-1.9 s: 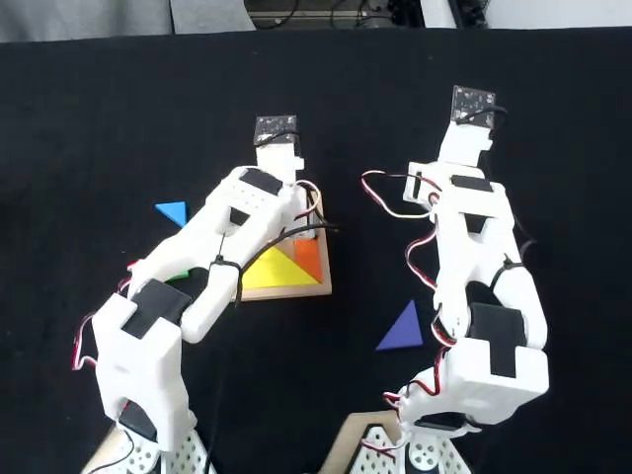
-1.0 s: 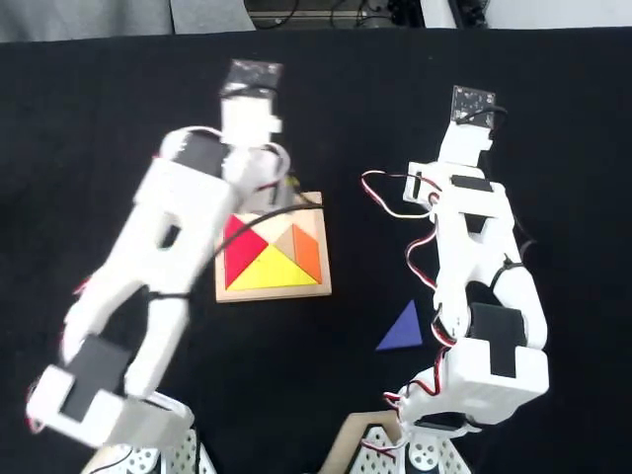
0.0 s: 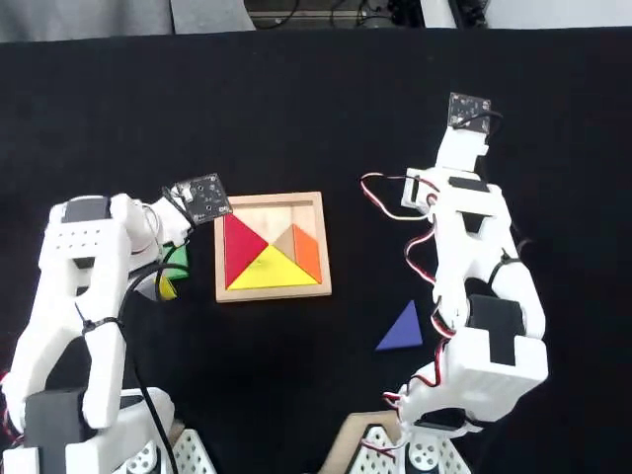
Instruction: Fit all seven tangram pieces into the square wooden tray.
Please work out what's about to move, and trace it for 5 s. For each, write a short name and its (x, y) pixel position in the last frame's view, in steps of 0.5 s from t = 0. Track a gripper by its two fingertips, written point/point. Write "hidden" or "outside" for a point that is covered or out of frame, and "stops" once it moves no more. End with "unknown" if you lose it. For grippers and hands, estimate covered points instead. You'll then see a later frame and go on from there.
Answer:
green square piece: (176, 263) (176, 263) (176, 263) (176, 263) (187, 253) hidden hidden (273, 217) (272, 225) (277, 228) (278, 228)
left gripper: (156, 276)/(175, 297) (162, 268)/(177, 291) (167, 259)/(179, 285) (173, 251)/(181, 279) (214, 229)/(227, 249) (266, 211)/(287, 225) (268, 210)/(290, 222) (261, 210)/(285, 221) (257, 210)/(283, 220) (258, 201)/(283, 211) (264, 202)/(288, 212)

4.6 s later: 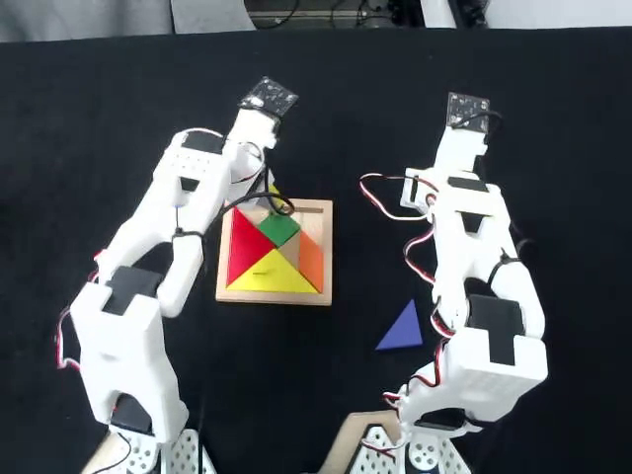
light blue triangle piece: hidden hidden hidden (176, 212) (176, 212) (176, 212) (173, 213) (170, 215) (170, 220) (170, 224) (170, 226)
left gripper: (259, 199)/(283, 209) (265, 203)/(289, 213) (271, 206)/(294, 216) (275, 208)/(297, 219) (214, 185)/(242, 194) (156, 189)/(201, 188) (150, 213)/(189, 200) (157, 225)/(180, 205) (154, 221)/(174, 205) (150, 216)/(168, 205) (150, 224)/(180, 209)

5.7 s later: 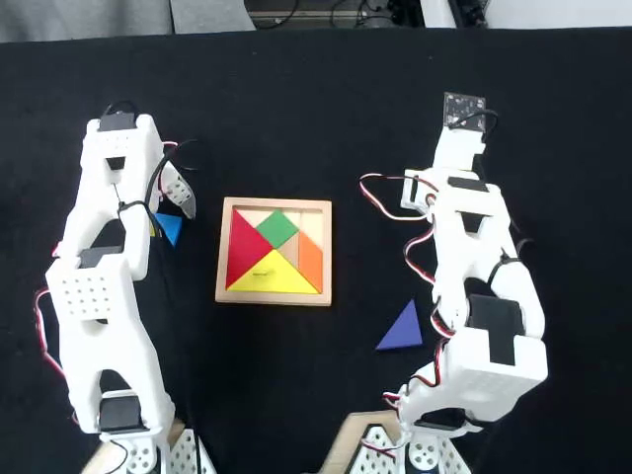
light blue triangle piece: (170, 226) hidden hidden hidden hidden (263, 220) (264, 219) (262, 212) stops
left gripper: (154, 235)/(193, 218) (182, 218)/(209, 214) (209, 200)/(225, 209) (237, 183)/(241, 204) (248, 194)/(249, 219) (259, 206)/(257, 234) (262, 210)/(260, 240) (261, 198)/(260, 224) (251, 198)/(249, 230) (244, 179)/(260, 197) (177, 164)/(201, 172)

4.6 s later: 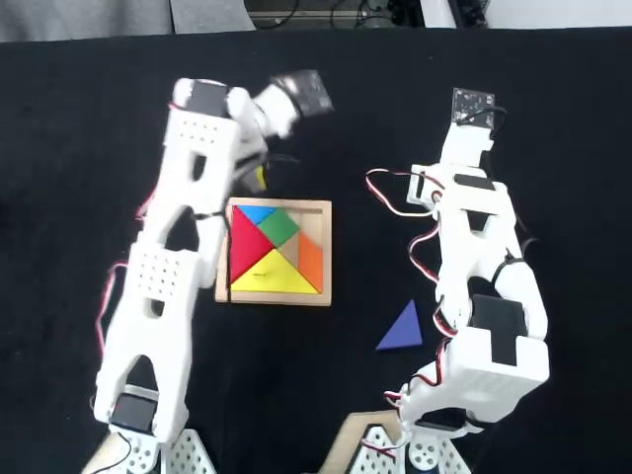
purple triangle piece: (403, 331) (403, 331) (403, 331) (403, 331) (403, 331) (397, 319) (381, 291) (366, 263) (364, 259) (367, 271) (367, 265)
left gripper: (243, 176)/(263, 191) (160, 161)/(186, 167) (146, 210)/(167, 208) (138, 251)/(152, 243) (148, 253)/(162, 246) (151, 238)/(160, 233) (150, 236)/(158, 231) stops
right gripper: (444, 212)/(454, 213) (444, 212)/(454, 213) (443, 257)/(454, 254) (442, 308)/(454, 300) (417, 342)/(429, 333) (406, 334)/(418, 324) (403, 300)/(417, 290) (400, 266)/(417, 256) (369, 261)/(397, 246) (355, 268)/(387, 251) (356, 265)/(386, 249)

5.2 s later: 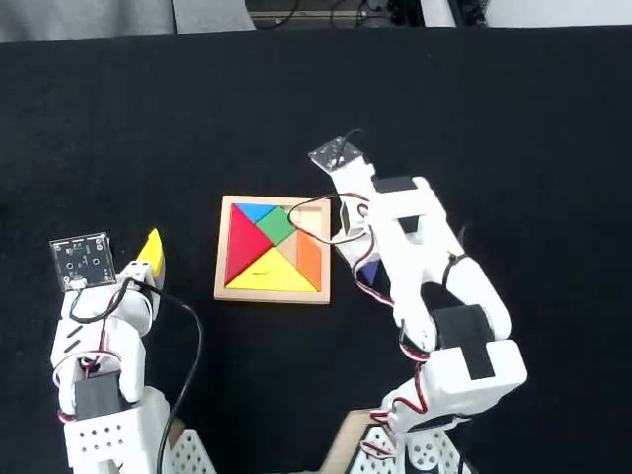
purple triangle piece: (366, 263) (367, 262) (368, 259) (362, 224) (323, 222) (310, 222) stops
left gripper: (149, 233)/(156, 228) (149, 233)/(156, 228) (149, 233)/(156, 228) (149, 233)/(156, 228) (149, 233)/(156, 228) (149, 233)/(156, 228) (149, 233)/(156, 228) (149, 233)/(156, 228) (149, 233)/(156, 228) (151, 235)/(158, 230) (162, 247)/(169, 243)
right gripper: (357, 264)/(385, 249) (357, 262)/(382, 248) (358, 259)/(382, 245) (350, 225)/(374, 212) (310, 225)/(333, 208) (298, 225)/(321, 207) (298, 214)/(320, 198) (300, 212)/(320, 198) (312, 212)/(330, 201) (343, 206)/(360, 199) (356, 227)/(371, 221)

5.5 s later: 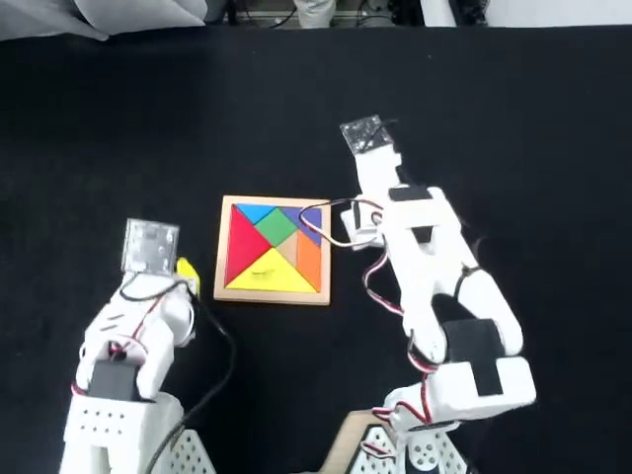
left gripper: (174, 260)/(182, 258) (191, 265)/(199, 264) (208, 270)/(216, 269) (214, 271)/(222, 271) (180, 261)/(188, 260) (131, 222)/(139, 220) (83, 180)/(91, 178) (41, 156)/(48, 155) (31, 184)/(39, 183) (84, 183)/(91, 182) (116, 183)/(122, 182)
right gripper: (371, 250)/(383, 246) (370, 251)/(382, 247) (370, 253)/(381, 249) (369, 253)/(381, 249) (369, 254)/(381, 250) (402, 225)/(413, 222) (442, 196)/(452, 194) (474, 180)/(484, 180) (470, 190)/(480, 190) (439, 185)/(448, 185) (421, 183)/(429, 183)

